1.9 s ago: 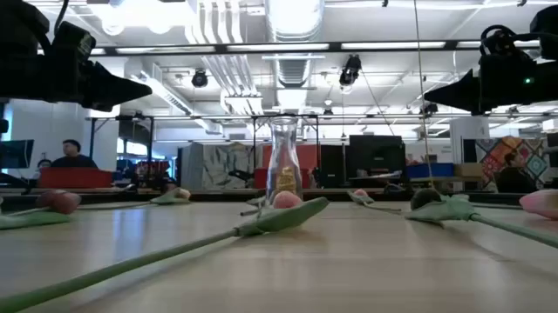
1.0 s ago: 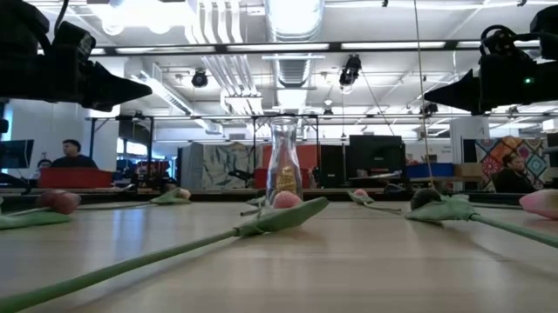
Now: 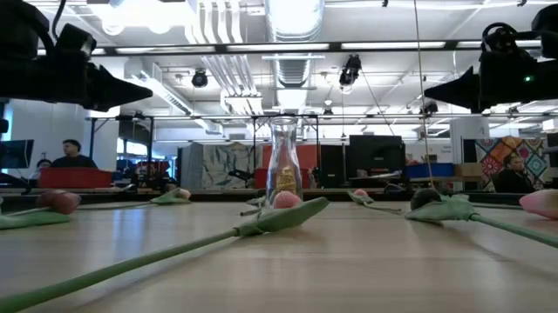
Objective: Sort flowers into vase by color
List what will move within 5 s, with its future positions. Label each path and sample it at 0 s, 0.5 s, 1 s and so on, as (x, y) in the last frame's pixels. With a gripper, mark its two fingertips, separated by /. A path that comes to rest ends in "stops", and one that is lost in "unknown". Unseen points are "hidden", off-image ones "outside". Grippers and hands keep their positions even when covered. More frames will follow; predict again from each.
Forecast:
small dark red tulip: (466, 203) (466, 203) (466, 203) (466, 203) (466, 203) (466, 203) (466, 201) (402, 141) (331, 87) (300, 86) (290, 97)
robot's right gripper: (423, 100)/(423, 100) (422, 82)/(422, 82) (424, 119)/(424, 119) (443, 148)/(443, 148) (444, 168)/(454, 168) (435, 191)/(449, 189) (441, 197)/(446, 196) (394, 143)/(394, 143) (326, 56)/(327, 56) (304, 70)/(304, 70) (294, 80)/(294, 81)

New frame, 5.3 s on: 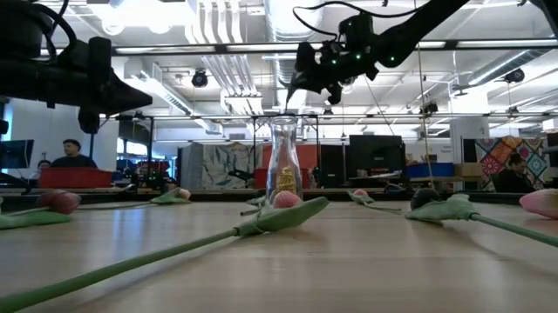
small dark red tulip: (289, 102) (290, 124) (290, 127) (286, 136) (281, 146) stops
orange-pink tulip: (155, 199) (155, 199) (155, 199) (155, 199) (155, 199) (155, 199) (155, 199) (155, 199) (155, 199) (185, 143) (215, 87)
robot's left gripper: (152, 101)/(152, 101) (153, 107)/(153, 107) (154, 111)/(154, 111) (156, 110)/(156, 110) (160, 108)/(160, 108) (170, 128)/(170, 128) (169, 161)/(169, 161) (159, 180)/(165, 179) (156, 203)/(168, 201) (178, 183)/(178, 183) (222, 88)/(222, 88)
robot's right gripper: (294, 84)/(294, 85) (297, 106)/(297, 106) (297, 105)/(298, 106) (298, 104)/(305, 109) (305, 89)/(309, 92) (334, 84)/(334, 84) (355, 97)/(355, 97) (368, 99)/(368, 99) (369, 102)/(369, 102) (365, 99)/(365, 99) (361, 96)/(361, 96)

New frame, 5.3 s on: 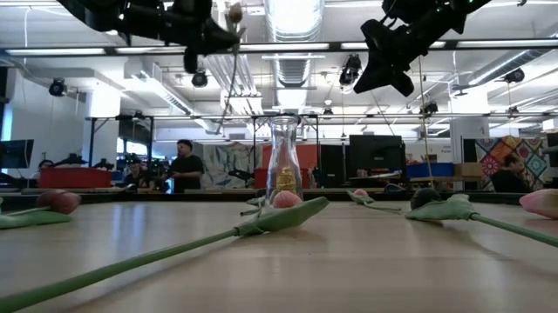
orange-pink tulip: (233, 54) (254, 56) (275, 58) (293, 62) (298, 78) (308, 93) (311, 81) stops
robot's left gripper: (240, 40)/(240, 40) (266, 9)/(266, 9) (282, 15)/(282, 15) (299, 45)/(299, 45) (303, 53)/(302, 49) (300, 63)/(300, 55) (269, 67)/(270, 62) (252, 65)/(252, 65) (248, 74)/(248, 74) (245, 77)/(245, 77) (243, 81)/(243, 81)
robot's right gripper: (355, 90)/(355, 90) (354, 89)/(354, 89) (354, 89)/(354, 89) (354, 89)/(354, 89) (354, 89)/(354, 89) (354, 89)/(354, 89) (360, 80)/(361, 80) (389, 85)/(389, 85) (442, 86)/(443, 87) (457, 152)/(485, 162) (449, 213)/(477, 220)

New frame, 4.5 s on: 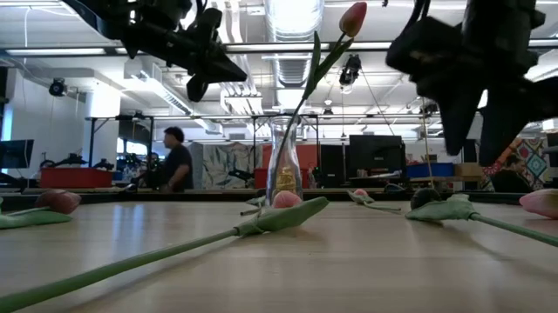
black tulip: (466, 215) (470, 216) (464, 177) (419, 125) (364, 97) (338, 96) (311, 94) (289, 94) (291, 107) (289, 116) (281, 119)
robot's left gripper: (245, 77)/(245, 77) (243, 81)/(243, 81) (243, 81)/(243, 81) (244, 76)/(244, 76) (245, 71)/(245, 71) (246, 66)/(246, 66) (246, 66)/(246, 66) (246, 66)/(246, 66) (247, 65)/(247, 65) (247, 63)/(247, 63) (248, 60)/(248, 60)
robot's right gripper: (457, 152)/(485, 162) (449, 213)/(477, 220) (446, 163)/(447, 163) (396, 104)/(396, 104) (347, 73)/(347, 73) (307, 62)/(307, 62) (290, 73)/(290, 73) (288, 82)/(288, 82) (291, 94)/(291, 95) (288, 95)/(292, 99) (292, 92)/(297, 97)

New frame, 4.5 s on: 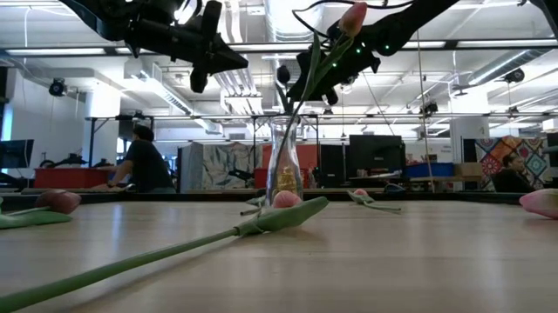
black tulip: (289, 116) (281, 119) (273, 122) (267, 124) stops
light pink tulip: (367, 201) (367, 201) (367, 201) (367, 201) (367, 201) (367, 201) (367, 201) (367, 200) (367, 176) (329, 63) (287, 26)
robot's right gripper: (288, 95)/(292, 99) (292, 92)/(297, 97) (308, 66)/(310, 67) (355, 113)/(355, 113) (396, 148)/(400, 150) (420, 134)/(434, 142) (365, 171)/(380, 176) (359, 199)/(371, 200) (356, 176)/(356, 176) (316, 58)/(316, 58) (285, 20)/(285, 20)

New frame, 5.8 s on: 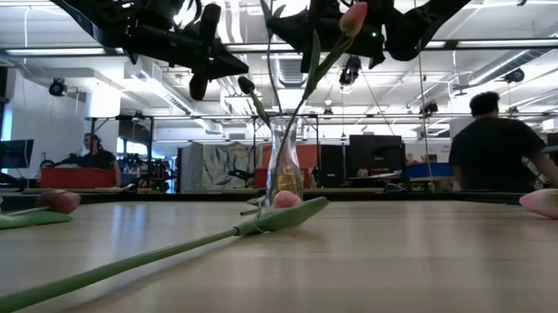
light pink tulip: (272, 47) (273, 71) (273, 93) (273, 99) (266, 104) (261, 103) stops
dusky rose tulip: (37, 210) (37, 210) (37, 210) (37, 210) (37, 210) (37, 210) (37, 210) (37, 210) (40, 205) (46, 197) (51, 190)
robot's left gripper: (248, 69)/(248, 69) (248, 68)/(248, 68) (249, 68)/(249, 68) (248, 71)/(248, 71) (231, 84)/(231, 84) (156, 80)/(156, 80) (5, 140)/(6, 140) (21, 185)/(47, 178) (20, 206)/(45, 200) (26, 223)/(45, 217) (107, 162)/(108, 161)
robot's right gripper: (271, 27)/(271, 27) (269, 50)/(269, 51) (271, 56)/(271, 64) (290, 51)/(290, 60) (311, 37)/(312, 45) (323, 56)/(323, 57) stops

